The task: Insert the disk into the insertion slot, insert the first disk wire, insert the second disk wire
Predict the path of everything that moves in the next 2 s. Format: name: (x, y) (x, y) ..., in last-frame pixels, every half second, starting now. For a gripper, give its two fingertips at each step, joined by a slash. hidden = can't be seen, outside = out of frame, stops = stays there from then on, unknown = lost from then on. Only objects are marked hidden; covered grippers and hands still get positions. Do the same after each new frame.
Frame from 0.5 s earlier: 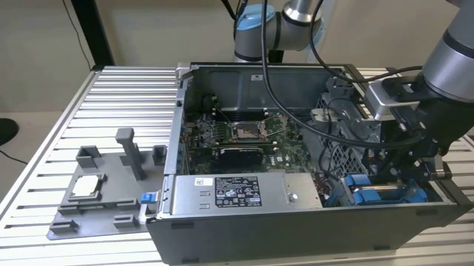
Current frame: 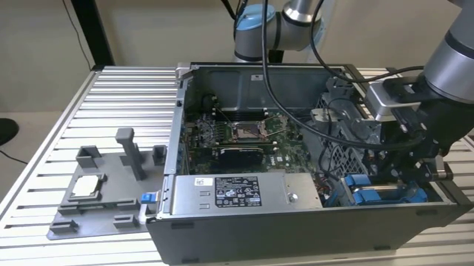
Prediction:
gripper: (379, 154)/(397, 187) (383, 139)/(410, 184) (390, 129)/(420, 175) stops

